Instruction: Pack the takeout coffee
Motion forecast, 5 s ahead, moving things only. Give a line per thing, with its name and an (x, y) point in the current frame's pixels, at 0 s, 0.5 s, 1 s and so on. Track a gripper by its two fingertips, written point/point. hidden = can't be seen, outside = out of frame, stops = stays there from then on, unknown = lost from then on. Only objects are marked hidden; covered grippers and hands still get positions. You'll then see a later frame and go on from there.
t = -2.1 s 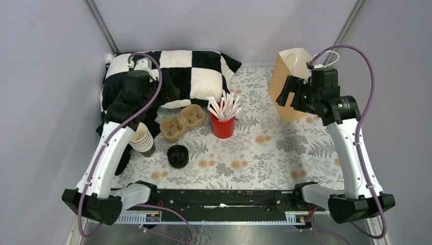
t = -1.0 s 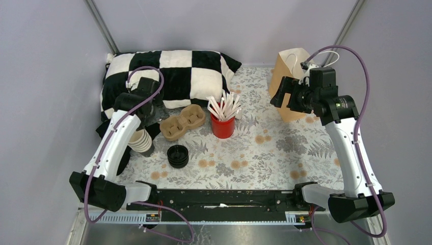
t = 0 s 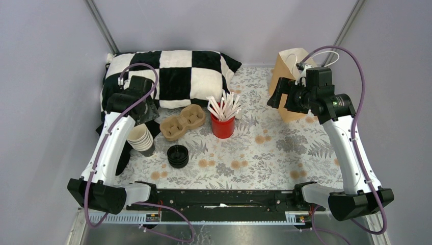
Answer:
black paper coffee cup: (139, 137) (139, 137) (139, 137) (138, 135) (137, 133) (134, 126) (132, 118) hidden hidden hidden hidden
robot's left gripper: (138, 123)/(152, 117) (141, 127)/(147, 125) (143, 126)/(146, 125) (144, 126)/(144, 126) (141, 123)/(141, 123) (134, 112)/(134, 112) (161, 103)/(161, 103) (239, 140)/(239, 140) (252, 155)/(252, 155) (255, 157)/(255, 157) (250, 144)/(260, 158)
robot's right gripper: (268, 103)/(287, 106) (268, 103)/(287, 106) (266, 105)/(285, 108) (266, 105)/(285, 108) (266, 105)/(285, 108) (266, 105)/(284, 109) (264, 106)/(283, 109) (282, 102)/(303, 107) (292, 109)/(314, 116) (295, 114)/(318, 121) (293, 114)/(316, 121)

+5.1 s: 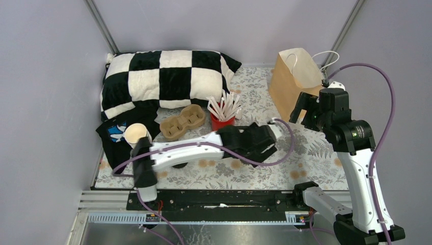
black plastic lid: (178, 154) (178, 154) (178, 154) (178, 154) (178, 154) (176, 153) (189, 131) (214, 96) (226, 82) stops
robot's left gripper: (246, 142)/(258, 157) (175, 143)/(195, 145) (183, 150)/(192, 150) (185, 152)/(191, 153) (185, 154)/(189, 154) (184, 152)/(186, 153) (191, 132)/(192, 132) (225, 88)/(226, 87) (224, 74)/(223, 74) stops
robot's right gripper: (292, 114)/(314, 121) (279, 115)/(299, 120) (277, 115)/(297, 120) (276, 115)/(297, 120) (276, 115)/(297, 120) (276, 115)/(297, 120) (275, 115)/(296, 119) (251, 105)/(264, 106) (235, 93)/(242, 93) (227, 88)/(233, 90) (225, 84)/(231, 86)

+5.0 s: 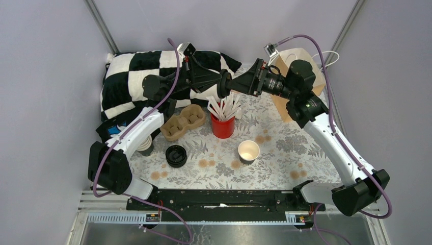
black plastic lid: (224, 84) (225, 85) (225, 87) (225, 87) (225, 87) (225, 88) (240, 109) (253, 143) (250, 149) stops
robot's left gripper: (223, 76)/(222, 75) (223, 77)/(223, 76) (223, 79)/(223, 78) (224, 79)/(223, 78) (224, 79)/(223, 79) (223, 79)/(223, 79) (217, 92)/(217, 82) (211, 121)/(224, 115) (206, 122)/(221, 117) (204, 123)/(219, 118) (203, 124)/(219, 119)
robot's right gripper: (225, 84)/(231, 86) (226, 84)/(232, 85) (221, 88)/(229, 88) (220, 89)/(228, 89) (221, 88)/(229, 89) (222, 88)/(229, 89) (236, 106)/(247, 105) (246, 149)/(262, 144) (243, 150)/(258, 143) stops

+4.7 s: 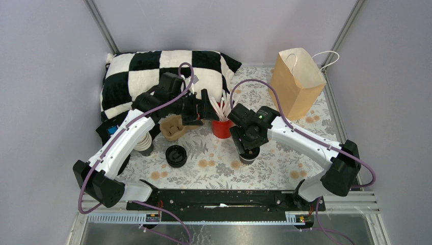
robot's left gripper: (204, 123)/(219, 119) (203, 124)/(219, 119) (204, 124)/(219, 119) (204, 123)/(219, 119) (204, 123)/(220, 119) (229, 150)/(238, 149) (233, 154)/(237, 152) (236, 152)/(240, 151) (237, 152)/(241, 151) (239, 150)/(242, 149) (236, 151)/(239, 150)
robot's right gripper: (242, 152)/(257, 145) (242, 152)/(257, 145) (242, 152)/(257, 145) (242, 153)/(258, 146) (241, 151)/(260, 143) (265, 145)/(278, 148) (263, 147)/(270, 150) (260, 149)/(266, 151) (260, 150)/(263, 152) (263, 151)/(264, 152) (258, 151)/(259, 152)

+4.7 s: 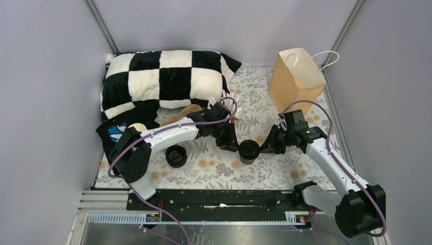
black paper coffee cup: (248, 152) (245, 152) (242, 152) (239, 153) (237, 153) (235, 153) (230, 154) stops
black plastic lid: (249, 150) (246, 150) (242, 150) (239, 150) (237, 150) (235, 151) (230, 151) stops
robot's left gripper: (237, 151)/(240, 150) (231, 152)/(235, 151) (227, 152)/(232, 152) (222, 153)/(230, 152) (222, 150)/(232, 149) (217, 152)/(227, 152) (216, 145)/(226, 143) (217, 144)/(229, 141) (218, 147)/(226, 145) stops
robot's right gripper: (259, 151)/(260, 152) (253, 149)/(255, 150) (249, 147)/(255, 149) (250, 149)/(259, 151) (249, 148)/(260, 151) (240, 146)/(249, 149) (233, 148)/(239, 150) (233, 143)/(245, 148) (229, 155)/(239, 161) (232, 156)/(235, 160) (229, 153)/(236, 160)

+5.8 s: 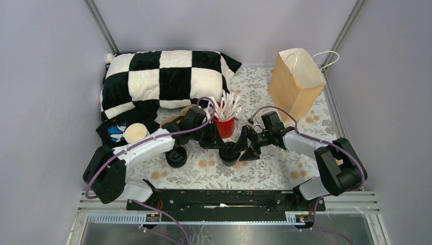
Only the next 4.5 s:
robot's left gripper: (220, 149)/(225, 148) (220, 149)/(225, 147) (221, 148)/(226, 147) (220, 147)/(226, 146) (203, 146)/(218, 145) (187, 136)/(206, 135) (184, 137)/(203, 135) stops
robot's right gripper: (231, 152)/(239, 159) (233, 152)/(238, 161) (233, 145)/(241, 154) (232, 146)/(243, 154) (228, 147)/(247, 143) (221, 147)/(239, 138) stops

